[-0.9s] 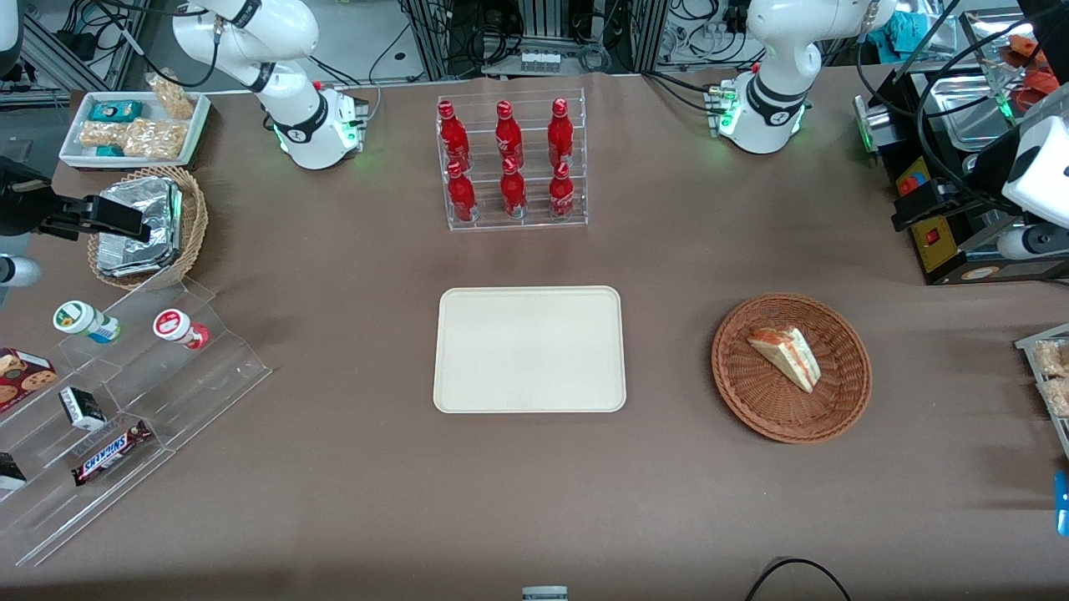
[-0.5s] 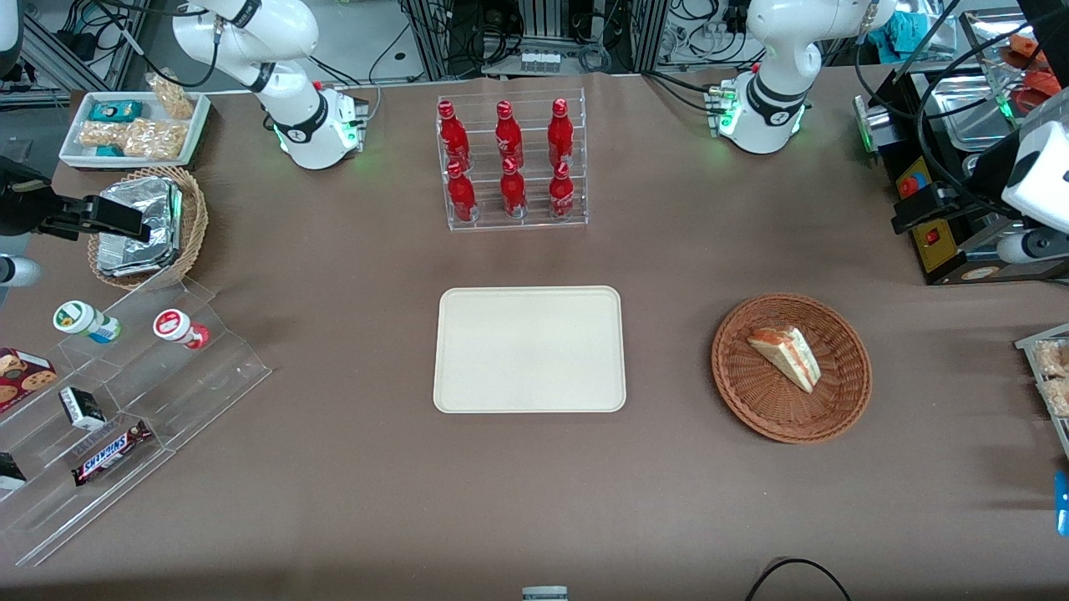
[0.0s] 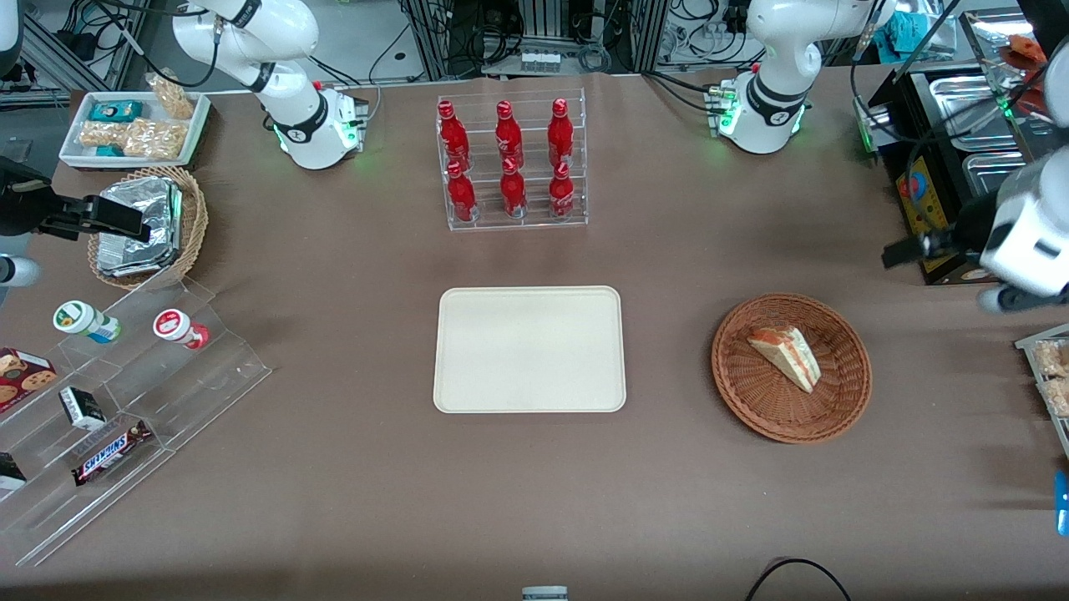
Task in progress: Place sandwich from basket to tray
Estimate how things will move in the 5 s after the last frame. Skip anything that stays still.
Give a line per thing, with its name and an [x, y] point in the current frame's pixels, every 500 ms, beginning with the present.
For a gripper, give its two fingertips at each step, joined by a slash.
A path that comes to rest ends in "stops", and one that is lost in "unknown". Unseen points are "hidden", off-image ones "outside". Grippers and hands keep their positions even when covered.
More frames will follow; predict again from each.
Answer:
triangular sandwich: [787, 356] [787, 356] [787, 356] [787, 356] [787, 356] [785, 357] [755, 343] [722, 327] [661, 318] [605, 320] [567, 323]
gripper: [887, 266]/[947, 251] [831, 331]/[871, 306] [813, 336]/[845, 307] [809, 357]/[836, 326] [780, 369]/[803, 336] [779, 363]/[792, 343] [792, 355]/[797, 348] [753, 323]/[760, 320] [659, 301]/[667, 300] [597, 302]/[605, 302] [562, 307]/[571, 306]

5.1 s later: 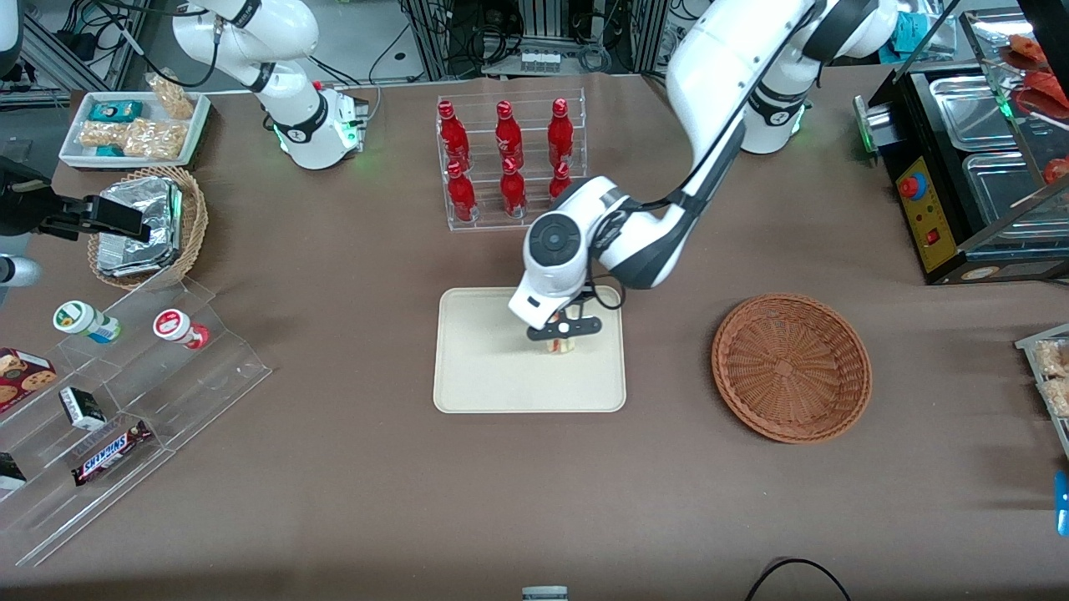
gripper: [555, 308]/[564, 306] [541, 316]/[558, 313] [539, 317]/[558, 314] [521, 324]/[566, 317] [652, 322]/[706, 309] [807, 287]/[869, 277] [865, 265]/[928, 251] [875, 250]/[939, 235] [893, 248]/[955, 231] [895, 218]/[959, 201] [886, 202]/[951, 185]

